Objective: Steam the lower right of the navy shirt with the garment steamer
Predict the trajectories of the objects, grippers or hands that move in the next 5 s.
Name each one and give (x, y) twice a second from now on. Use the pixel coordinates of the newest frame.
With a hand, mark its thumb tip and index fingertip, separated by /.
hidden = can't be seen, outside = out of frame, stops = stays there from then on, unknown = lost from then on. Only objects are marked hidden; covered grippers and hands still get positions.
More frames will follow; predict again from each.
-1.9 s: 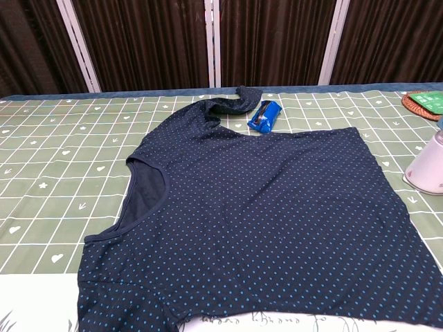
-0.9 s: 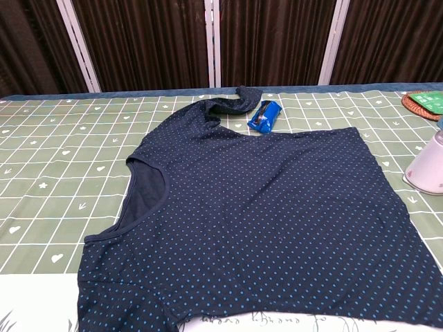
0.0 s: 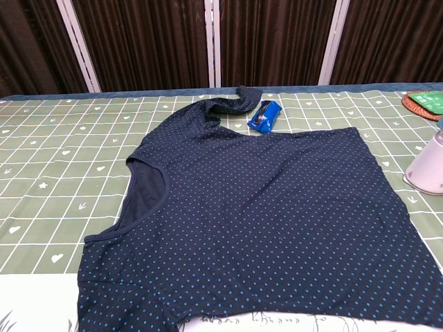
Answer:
pink garment steamer: (437, 161) (437, 161) (434, 156) (431, 133) (379, 130) (332, 216) (315, 244) (329, 235) (355, 228) (367, 235) (356, 271)
white and black robot hand: outside outside outside outside (414, 126)/(417, 111) (365, 194)/(352, 183) (347, 217)/(329, 208) (359, 211)/(342, 202) (385, 206)/(367, 197) (397, 211)/(376, 204) (383, 236)/(357, 231)

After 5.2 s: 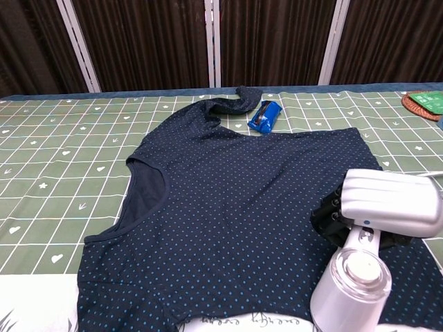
pink garment steamer: (353, 288) (365, 234) (376, 218) (362, 250) (361, 260) (373, 226) (373, 237) (374, 253) (390, 247) (403, 244) (400, 270)
white and black robot hand: (379, 247)/(351, 243) (395, 208)/(374, 201) (406, 198)/(386, 190) (392, 221)/(369, 214) (390, 229)/(365, 221) (404, 206)/(384, 197) (404, 213)/(382, 205) (405, 225)/(380, 217) (422, 220)/(396, 212) (433, 219)/(408, 210) (430, 238)/(401, 230)

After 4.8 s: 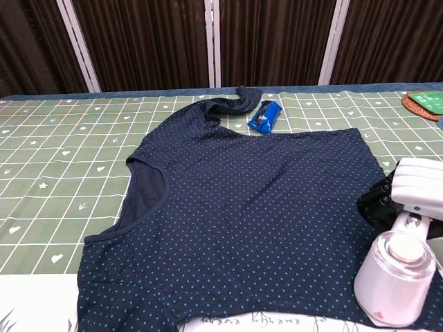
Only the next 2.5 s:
pink garment steamer: (397, 270) (405, 270) (415, 227) (424, 155) (439, 164) (437, 163)
white and black robot hand: (426, 237)/(397, 230) (436, 238)/(406, 230) (442, 201)/(423, 194) (442, 140)/(442, 128) (442, 149)/(442, 136) (442, 147)/(442, 118)

